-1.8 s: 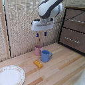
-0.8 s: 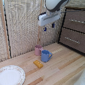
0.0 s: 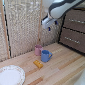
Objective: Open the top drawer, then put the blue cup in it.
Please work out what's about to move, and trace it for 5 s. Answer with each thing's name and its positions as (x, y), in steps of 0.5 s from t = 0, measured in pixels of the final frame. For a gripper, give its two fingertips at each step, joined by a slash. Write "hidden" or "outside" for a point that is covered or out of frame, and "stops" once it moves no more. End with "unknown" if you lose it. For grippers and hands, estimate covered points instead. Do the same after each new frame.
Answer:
brown fabric drawer with metal handle: (76, 21) (76, 21) (76, 21) (76, 21) (76, 21) (76, 21) (76, 21) (76, 21) (76, 21) (75, 21) (73, 23)
gripper: (56, 25)/(50, 30) (58, 25)/(52, 31) (61, 24)/(56, 31) (66, 22)/(61, 29) (68, 21)/(63, 28) (73, 19)/(68, 27) (78, 19)/(74, 26) (83, 18)/(78, 25) (82, 21)/(80, 25) (80, 22)/(79, 23) (74, 23)/(74, 24)

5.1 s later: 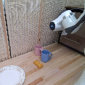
brown fabric drawer with metal handle: (73, 23) (71, 24) stops
gripper: (74, 23)/(73, 25) (70, 25)/(69, 26) (69, 24)/(68, 27) (67, 21)/(64, 29) (67, 24)/(64, 32) (68, 29)/(64, 37) (67, 34)/(62, 41) (64, 38)/(59, 44) (61, 41)/(55, 46) (55, 43)/(49, 47) (52, 46)/(47, 50)

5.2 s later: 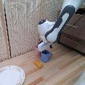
blue cup: (46, 56) (45, 56) (45, 56) (45, 56) (46, 56) (50, 55) (50, 50) (52, 44) (53, 39) (55, 31) (57, 23)
gripper: (51, 48)/(46, 52) (50, 51)/(45, 54) (49, 52)/(44, 55) (48, 53)/(45, 54) (48, 54)/(48, 54) (52, 52)/(52, 52) (51, 46)/(51, 46) (57, 39)/(57, 39) (57, 35)/(57, 35) (58, 29)/(57, 29) (60, 20)/(60, 20)

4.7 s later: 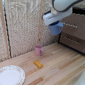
blue cup: (55, 28) (57, 19) (59, 10) (62, 4) (64, 0) (66, 0) (68, 0) hidden hidden hidden (78, 6)
gripper: (59, 25)/(58, 26) (61, 17)/(61, 17) (64, 8)/(63, 8) outside outside outside outside outside outside outside outside

